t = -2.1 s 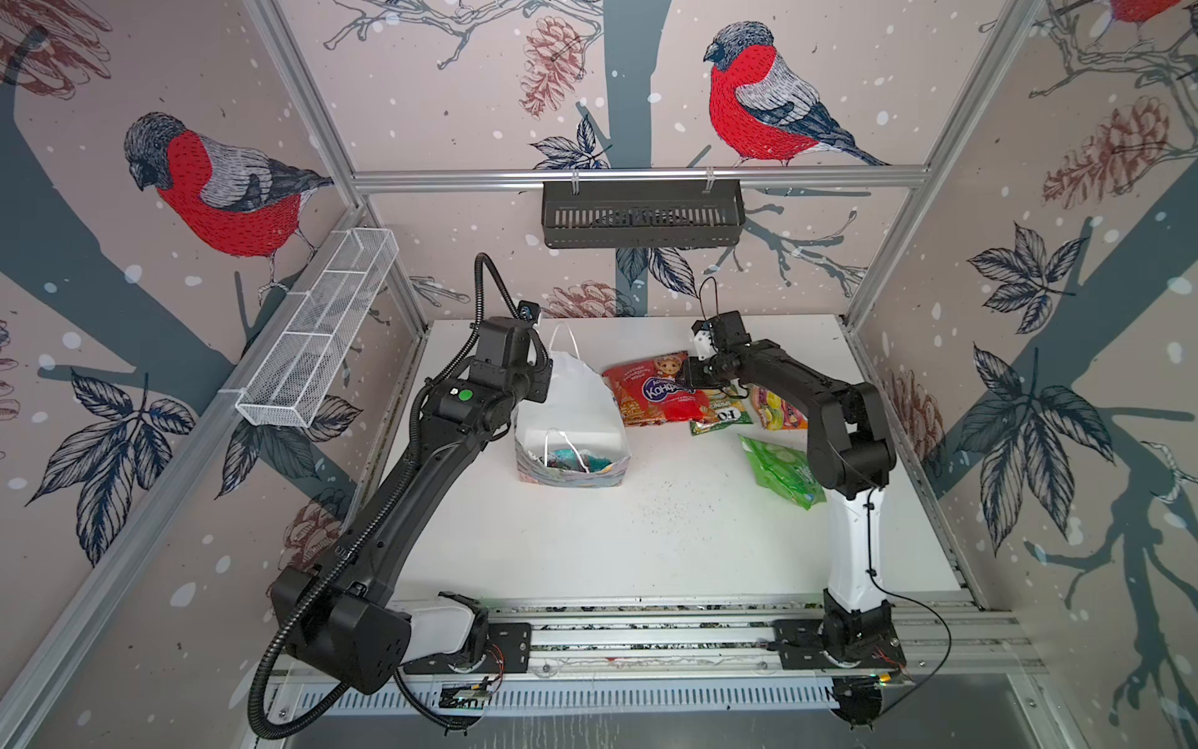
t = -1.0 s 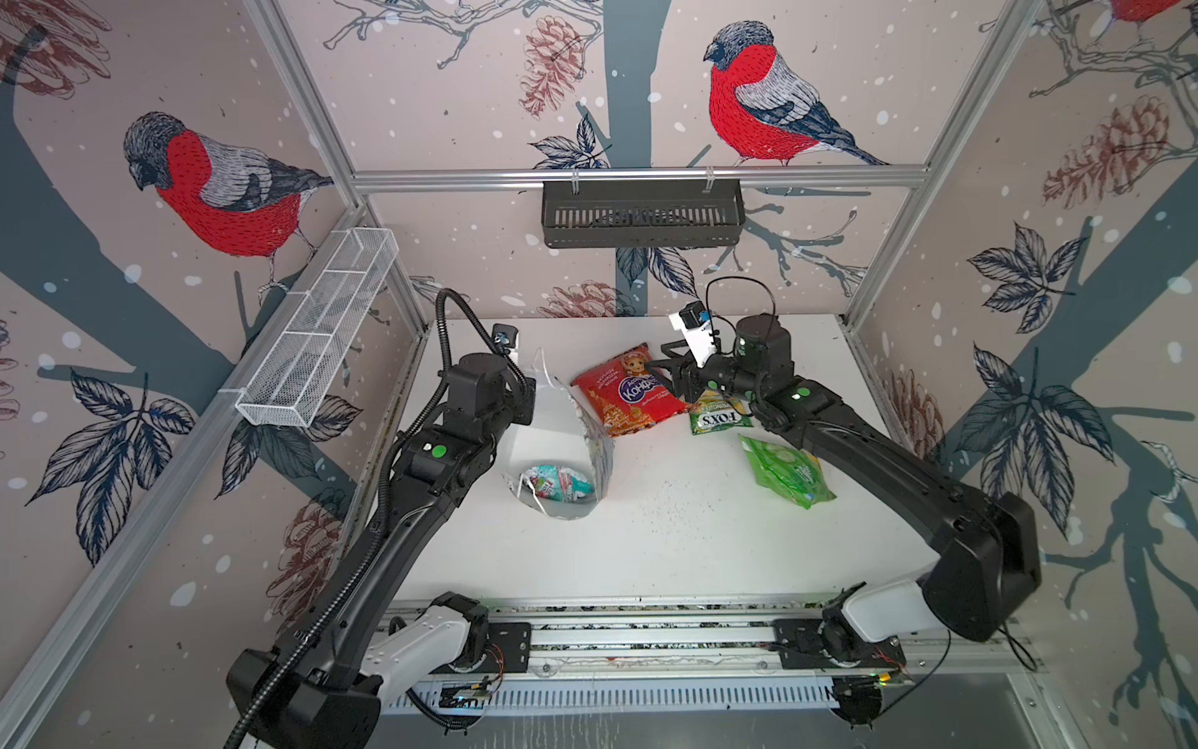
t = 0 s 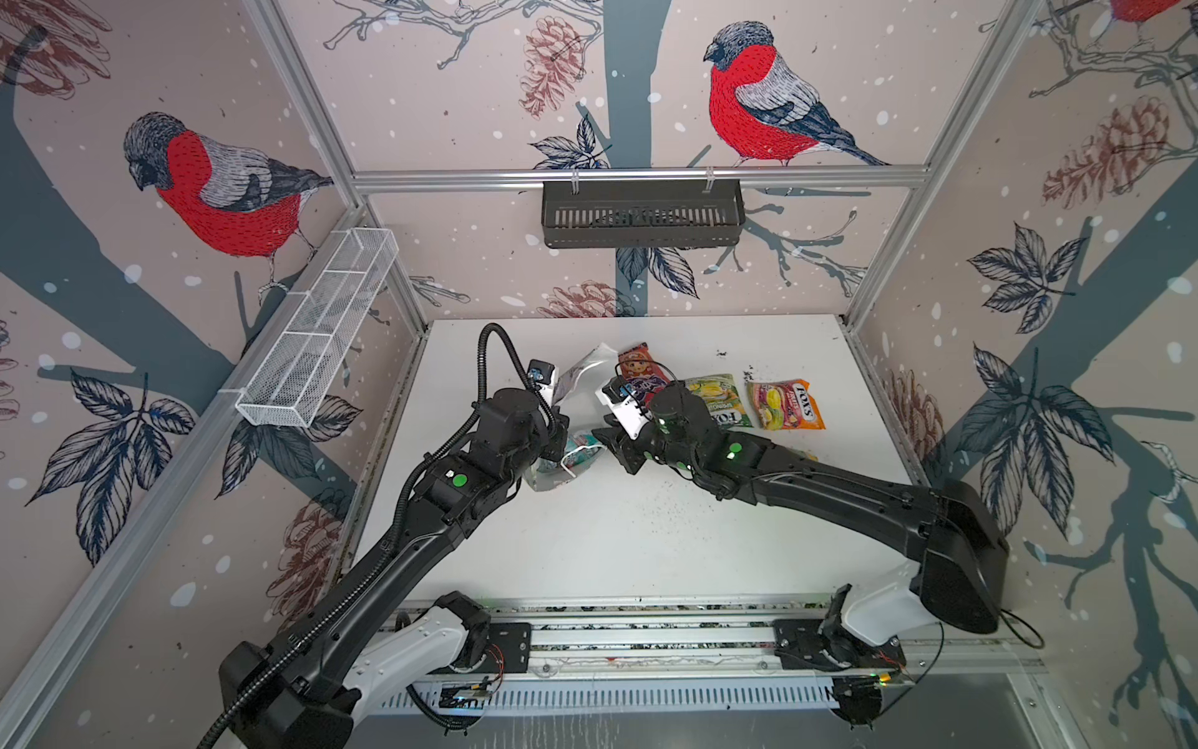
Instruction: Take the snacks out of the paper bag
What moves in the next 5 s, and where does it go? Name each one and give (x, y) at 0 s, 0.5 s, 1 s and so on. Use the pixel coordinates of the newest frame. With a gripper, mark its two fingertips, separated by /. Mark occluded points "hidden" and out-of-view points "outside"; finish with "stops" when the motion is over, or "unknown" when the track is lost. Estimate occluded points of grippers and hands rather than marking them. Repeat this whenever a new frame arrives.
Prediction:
patterned paper bag: (575, 421) (595, 444) (598, 444) (597, 443) (589, 444) (587, 438) stops
teal snack packet: (577, 451) (595, 436) (599, 439) (595, 437) (587, 442) (591, 444) (586, 444) (582, 445) stops
robot's left gripper: (556, 409)/(557, 409) (566, 446)/(567, 446) (572, 456)/(573, 456) (565, 444)/(566, 444) (562, 443)/(563, 444) stops
robot's right gripper: (594, 433)/(605, 420) (628, 473)/(640, 463) (642, 470)/(655, 456) (622, 458)/(629, 449) (595, 451)/(601, 441) (592, 484)/(596, 472) (587, 479)/(596, 453) (571, 463)/(582, 434) (565, 457)/(573, 430) (566, 450)/(570, 435) (571, 444)/(571, 443)

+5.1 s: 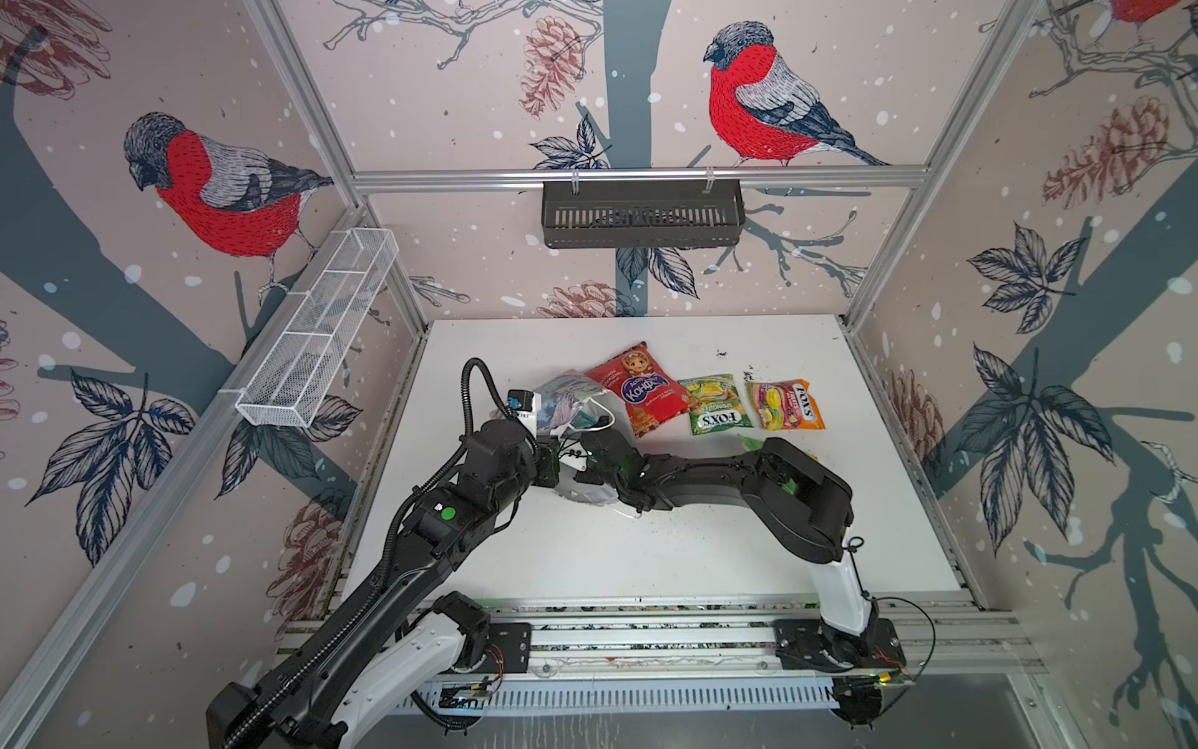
patterned paper bag: (580, 436) (572, 431) (562, 427) (560, 420) (562, 412) (563, 404) (560, 405) (556, 409) (542, 408) (525, 406) (521, 405)
teal snack packet: (577, 446) (577, 446) (578, 447) (599, 442) (633, 434) (667, 425) (661, 449) (644, 481) (636, 496) stops
robot's left gripper: (554, 438)/(555, 438) (552, 436)/(553, 436) (546, 441)/(547, 441) (542, 432)/(543, 432) (536, 410)/(537, 410) (520, 398)/(521, 398) (516, 392)/(518, 391) (513, 390)/(518, 389) (494, 385)/(499, 384) (474, 383)/(483, 380) (488, 388)/(494, 386)
robot's right gripper: (572, 442)/(572, 442) (584, 441)/(584, 440) (595, 440)/(595, 439) (615, 436)/(616, 435) (680, 398)/(681, 397) (705, 393)/(707, 392) (689, 461)/(691, 461) (687, 437)/(688, 437) (681, 422)/(682, 422) (674, 411)/(675, 411) (686, 400)/(689, 399)

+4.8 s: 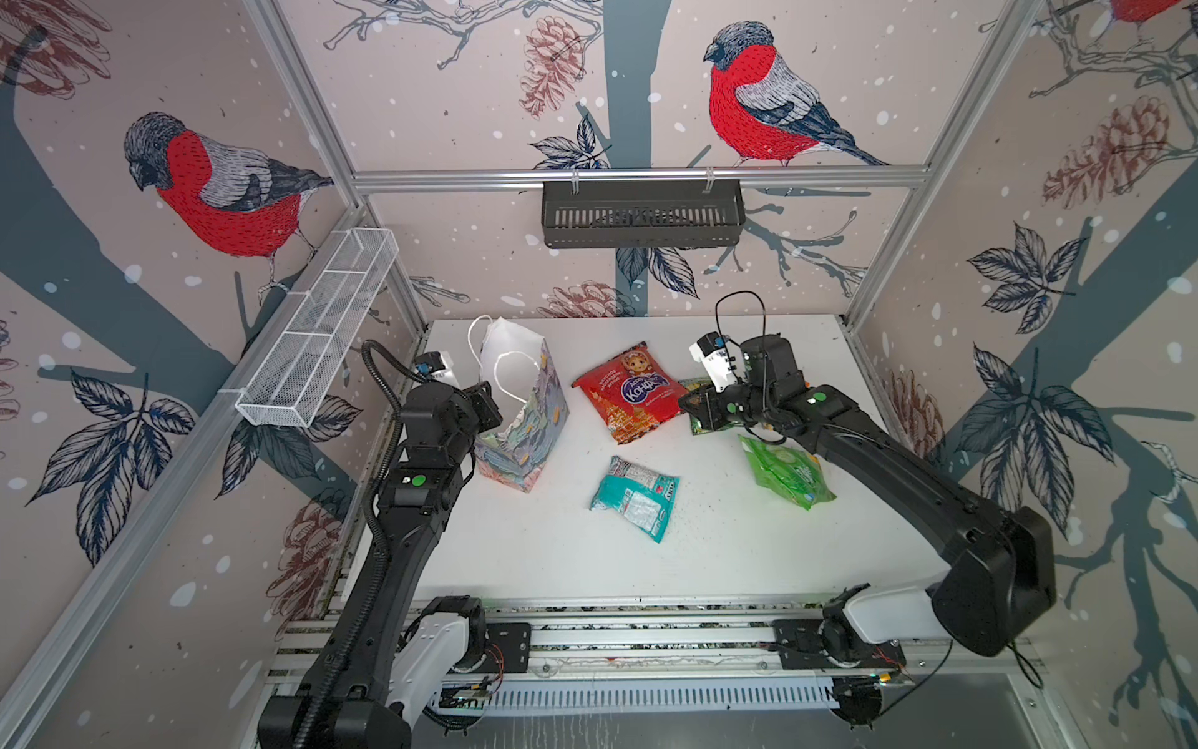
robot's left gripper: (480, 388)/(488, 384) (495, 382)/(497, 381) (507, 363)/(508, 363) (516, 357)/(516, 356) (480, 360)/(485, 359) (424, 375)/(434, 370) (429, 434)/(435, 429) (450, 449)/(451, 448) (487, 443)/(488, 442) (502, 427)/(504, 426) (472, 393)/(477, 391)
robot's right gripper: (679, 403)/(682, 402) (691, 394)/(694, 393) (692, 390)/(694, 389) (692, 389)/(695, 388) (696, 384)/(701, 382) (726, 368)/(737, 365) (735, 366)/(746, 364) (736, 364)/(748, 363) (755, 360)/(767, 360) (762, 360)/(775, 361) (780, 366)/(794, 369)

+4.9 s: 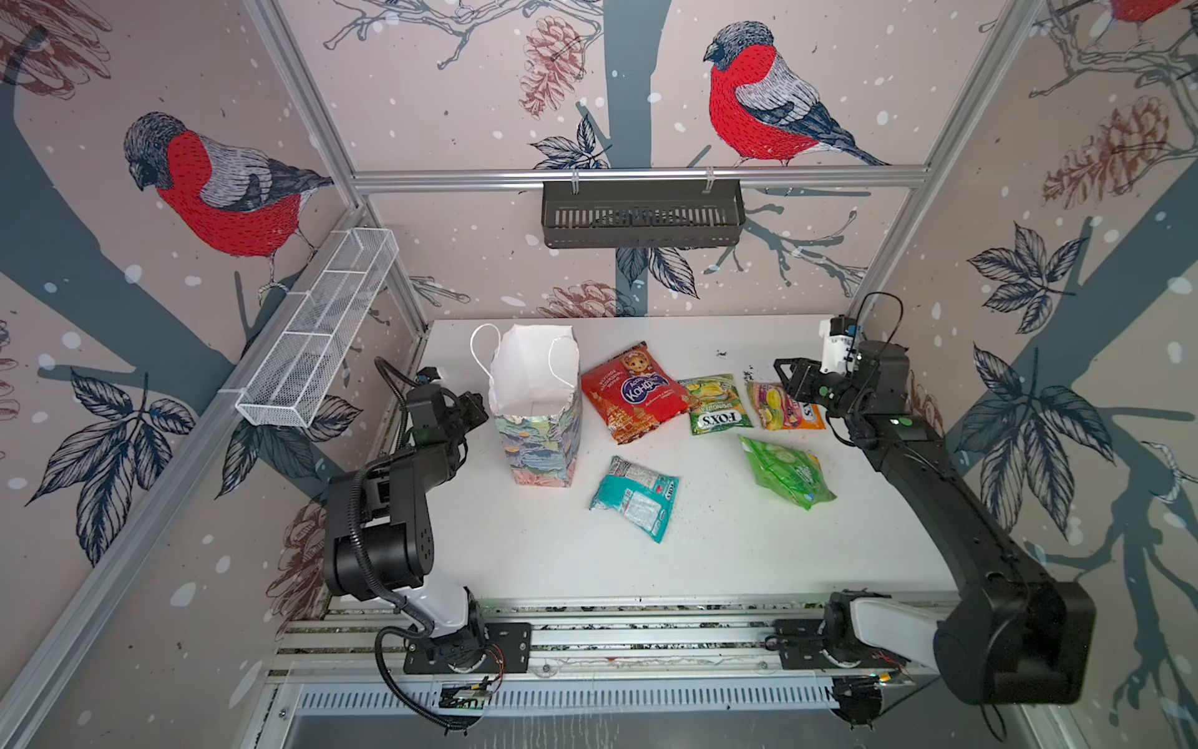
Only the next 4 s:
robot's left gripper: (475, 399)/(480, 396) (471, 401)/(477, 399) (471, 421)/(480, 420) (465, 428)/(510, 427) (465, 427)/(510, 426) (468, 419)/(513, 420) stops
robot's right gripper: (776, 363)/(791, 366) (787, 372)/(801, 376) (793, 385)/(809, 390) (817, 419)/(837, 426) (814, 424)/(838, 430) (798, 415)/(845, 425) stops

